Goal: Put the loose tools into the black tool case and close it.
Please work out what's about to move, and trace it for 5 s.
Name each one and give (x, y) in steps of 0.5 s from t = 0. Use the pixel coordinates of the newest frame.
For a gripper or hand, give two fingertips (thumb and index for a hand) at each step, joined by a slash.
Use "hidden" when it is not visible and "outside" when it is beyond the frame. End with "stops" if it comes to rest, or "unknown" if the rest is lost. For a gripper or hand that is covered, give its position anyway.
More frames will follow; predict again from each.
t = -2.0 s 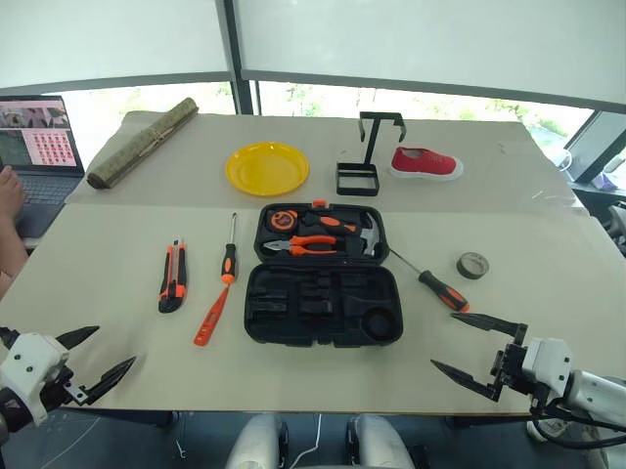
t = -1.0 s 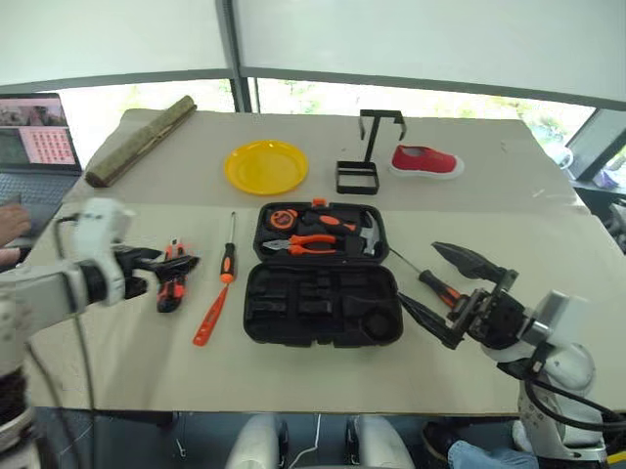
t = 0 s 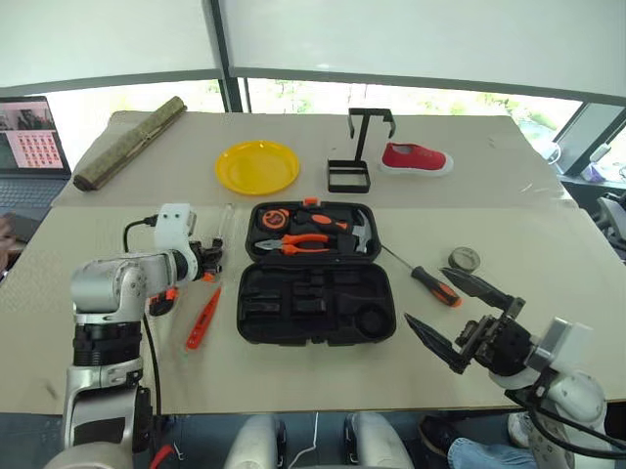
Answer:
black and orange screwdriver: (217, 246) (279, 261) (303, 273) (308, 274) (311, 272) (310, 272) stops
black and orange screwdriver: (432, 281) (432, 281) (432, 281) (432, 281) (432, 281) (432, 281) (432, 281) (432, 281) (432, 281) (437, 278) (447, 270)
left gripper: (219, 250)/(222, 256) (265, 261)/(267, 267) (285, 272)/(286, 280) (293, 272)/(293, 281) (303, 269)/(304, 276) (308, 264)/(309, 270) (311, 267)/(312, 272) (233, 247)/(240, 283) (228, 258)/(234, 306) (249, 263)/(253, 318) (239, 270)/(246, 323)
right gripper: (440, 269)/(404, 314) (447, 278)/(415, 322) (431, 273)/(406, 315) (410, 268)/(389, 310) (412, 270)/(390, 310) (422, 265)/(398, 304) (447, 271)/(418, 302) (515, 324)/(477, 350) (489, 289)/(455, 316) (449, 268)/(433, 290) (448, 268)/(452, 284)
human hand: (3, 221)/(10, 217) outside outside outside (19, 247)/(13, 254) (16, 249)/(12, 258) (19, 250)/(14, 259) (13, 257)/(8, 265) (17, 253)/(12, 261) (15, 253)/(10, 261) (8, 257)/(4, 265)

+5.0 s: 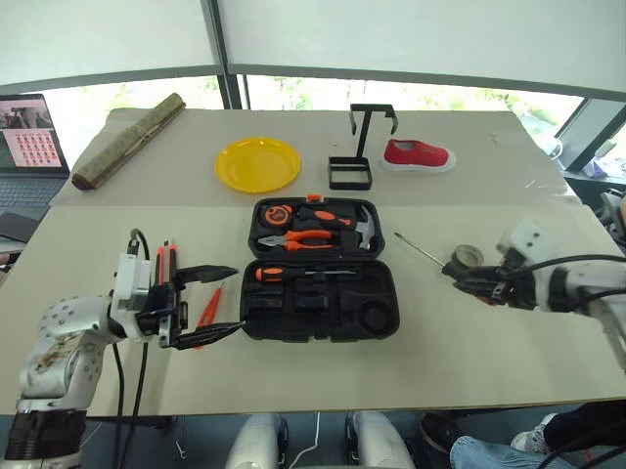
black and orange screwdriver: (448, 270) (364, 256) (346, 276) (338, 283) stops
left gripper: (239, 271)/(246, 323) (214, 289)/(224, 335) (216, 289)/(228, 336) (218, 287)/(229, 334) (219, 286)/(230, 331) (219, 286)/(231, 331) (153, 291)/(182, 322) (62, 333)/(106, 341) (120, 281)/(162, 289) (166, 303)/(201, 318) (204, 323)/(211, 325)
right gripper: (448, 268)/(453, 283) (377, 258)/(380, 270) (363, 272)/(364, 284) (355, 267)/(355, 281) (346, 263)/(345, 276) (333, 275)/(332, 282) (348, 258)/(341, 285) (434, 270)/(412, 311) (435, 256)/(411, 301) (422, 249)/(401, 300) (403, 269)/(391, 332)
human hand: (8, 257)/(4, 265) outside (12, 254)/(7, 262) (8, 257)/(5, 265) (6, 259)/(3, 267) (6, 259)/(3, 266) (10, 255)/(5, 263) (10, 258)/(5, 266) (10, 258)/(5, 266) (7, 261)/(4, 269) (20, 256)/(15, 265)

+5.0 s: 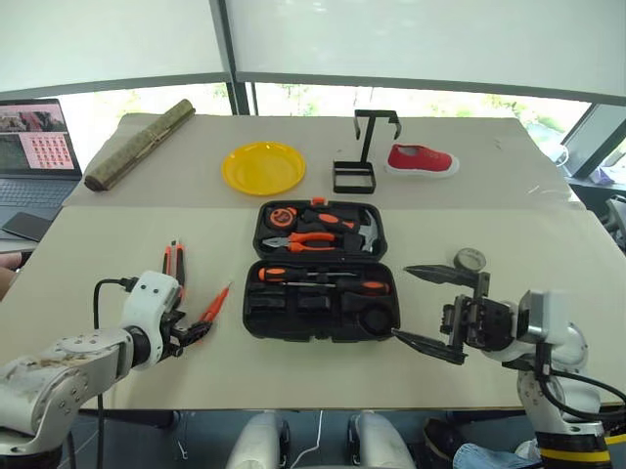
orange voltage tester pen: (211, 313) (213, 300) (277, 288) (292, 300) (289, 294) stops
left gripper: (203, 323)/(211, 325) (206, 310)/(214, 314) (256, 284)/(256, 300) (268, 297)/(270, 306) (266, 291)/(267, 300) (269, 289)/(271, 298) (275, 290)/(277, 299) (281, 285)/(283, 293) (291, 279)/(292, 285) (292, 289)/(293, 294) (282, 286)/(282, 292)
right gripper: (403, 269)/(391, 331) (398, 271)/(388, 337) (389, 268)/(373, 315) (406, 294)/(394, 336) (399, 286)/(388, 333) (395, 280)/(382, 327) (391, 280)/(379, 327) (389, 279)/(377, 326) (385, 278)/(374, 324) (384, 274)/(372, 320) (387, 273)/(373, 319)

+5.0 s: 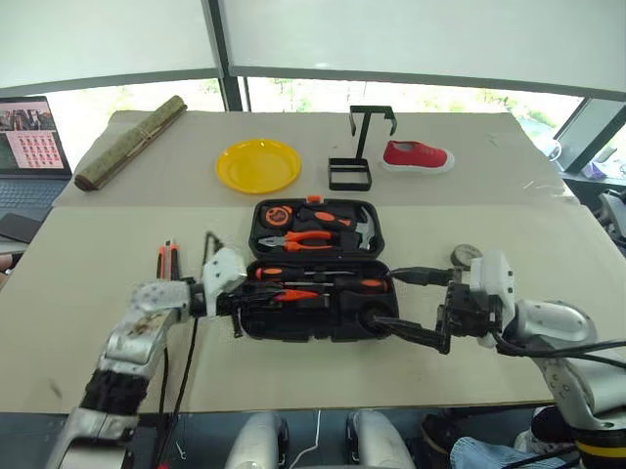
orange and black utility knife: (170, 277) (170, 277) (170, 277) (184, 276) (241, 283) (282, 316) (304, 318) (308, 320) stops
left gripper: (282, 286)/(282, 292) (84, 332)/(131, 342) (144, 281)/(180, 277) (179, 277)/(202, 280) (235, 277)/(242, 300) (275, 306)/(277, 332) (295, 312)/(297, 331) (314, 279)/(310, 315) (314, 281)/(308, 309) (310, 312)/(302, 318) (311, 306)/(308, 314)
right gripper: (387, 273)/(373, 319) (399, 260)/(379, 310) (393, 267)/(376, 324) (390, 264)/(374, 321) (408, 272)/(393, 326) (412, 279)/(397, 333) (410, 285)/(394, 340) (408, 287)/(392, 340) (409, 284)/(391, 334) (410, 282)/(391, 329) (417, 279)/(397, 324)
human hand: (11, 258)/(6, 267) (16, 255)/(10, 264) (11, 258)/(6, 267) (14, 256)/(8, 265) (16, 253)/(10, 262) (16, 251)/(10, 260) (20, 248)/(14, 257) (18, 250)/(12, 258) (16, 252)/(10, 261) (19, 254)/(13, 263) (22, 258)/(15, 267)

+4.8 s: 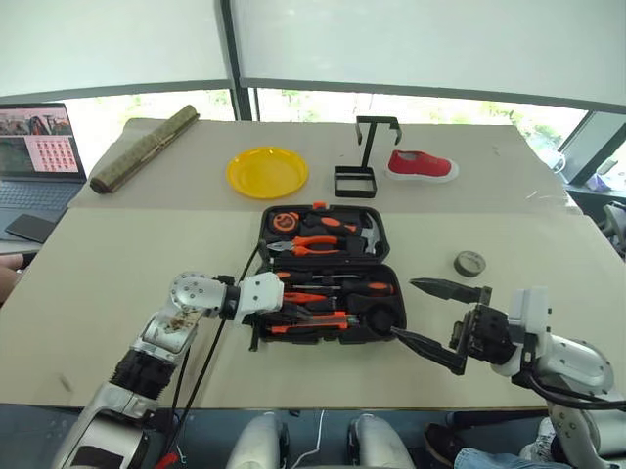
black tool case: (326, 277) (326, 277) (326, 277) (326, 277) (326, 277) (326, 277) (326, 277) (326, 277) (326, 277) (321, 282) (317, 297)
black and orange screwdriver: (310, 278) (310, 278) (310, 278) (310, 278) (310, 278) (310, 278) (310, 278) (310, 278) (310, 278) (305, 283) (300, 297)
black and orange screwdriver: (343, 288) (343, 288) (343, 288) (343, 288) (343, 288) (343, 288) (343, 288) (343, 288) (343, 288) (338, 295) (334, 310)
orange voltage tester pen: (295, 299) (295, 299) (295, 299) (295, 299) (295, 299) (295, 299) (295, 299) (295, 299) (295, 299) (290, 305) (284, 321)
orange and black utility knife: (309, 324) (309, 324) (309, 324) (309, 324) (309, 324) (309, 324) (309, 324) (309, 324) (309, 324) (302, 332) (296, 350)
roll of black tape: (471, 261) (471, 261) (471, 261) (471, 261) (470, 263) (422, 282) (389, 300) (387, 311) (385, 320) (380, 330) (376, 349)
left gripper: (311, 314)/(307, 320) (311, 294)/(309, 306) (234, 242)/(246, 281) (253, 252)/(261, 296) (259, 264)/(266, 313) (251, 291)/(251, 344) (240, 294)/(240, 339) (228, 274)/(238, 306) (222, 251)/(235, 264) (245, 265)/(248, 273) (243, 275)/(247, 283)
right gripper: (410, 280)/(390, 327) (428, 277)/(406, 320) (545, 318)/(499, 332) (501, 274)/(469, 297) (471, 259)/(458, 276) (416, 280)/(412, 291) (390, 285)/(386, 297) (400, 272)/(395, 285) (406, 258)/(402, 264) (388, 271)/(389, 276) (384, 276)/(380, 284)
human hand: (22, 258)/(16, 267) (21, 259)/(15, 268) (21, 259)/(15, 268) (18, 257)/(12, 266) (15, 258)/(10, 267) (14, 259)/(8, 268) (15, 258)/(9, 266) (16, 256)/(10, 264) (16, 255)/(10, 264) (11, 258)/(6, 267) (9, 259)/(5, 268)

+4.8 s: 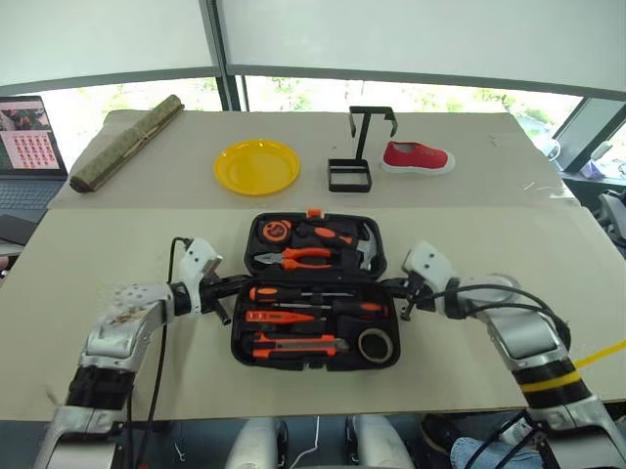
black tool case: (316, 293) (318, 302) (320, 311) (319, 309) (317, 306) (315, 273) (326, 302) (330, 337) (324, 328) (317, 317) (309, 304)
black and orange screwdriver: (299, 294) (301, 302) (302, 311) (302, 310) (299, 309) (299, 291) (304, 309) hidden hidden hidden hidden
black and orange screwdriver: (334, 307) (336, 316) (337, 324) (337, 324) (334, 322) (336, 300) (339, 318) hidden hidden hidden hidden
orange voltage tester pen: (284, 318) (285, 327) (287, 336) (286, 336) (283, 334) (288, 320) (292, 336) hidden hidden hidden hidden
orange and black utility knife: (295, 346) (298, 356) (300, 366) (299, 365) (296, 363) (304, 346) (309, 363) hidden hidden hidden hidden
roll of black tape: (375, 345) (379, 354) (383, 363) (383, 363) (379, 361) (385, 332) (389, 350) hidden hidden hidden hidden
left gripper: (250, 278)/(249, 285) (232, 270)/(244, 280) (213, 261)/(239, 276) (229, 259)/(245, 267) (245, 263)/(249, 269) (233, 249)/(238, 253) (237, 278)/(239, 286) (222, 283)/(237, 327) (233, 285)/(240, 310) (245, 294)/(243, 303) (259, 280)/(259, 287)
right gripper: (378, 282)/(379, 288) (393, 267)/(381, 278) (408, 251)/(382, 269) (395, 254)/(376, 265) (385, 260)/(376, 268) (383, 229)/(379, 234) (399, 264)/(395, 273) (440, 275)/(419, 313) (410, 310)/(400, 327) (370, 336)/(368, 341) (379, 323)/(377, 327)
human hand: (8, 260)/(4, 269) (11, 258)/(6, 267) (15, 256)/(9, 265) (15, 255)/(9, 264) (11, 258)/(6, 267) (7, 257)/(3, 266) (20, 252)/(14, 261) (19, 255)/(13, 264) (17, 254)/(11, 263) stops

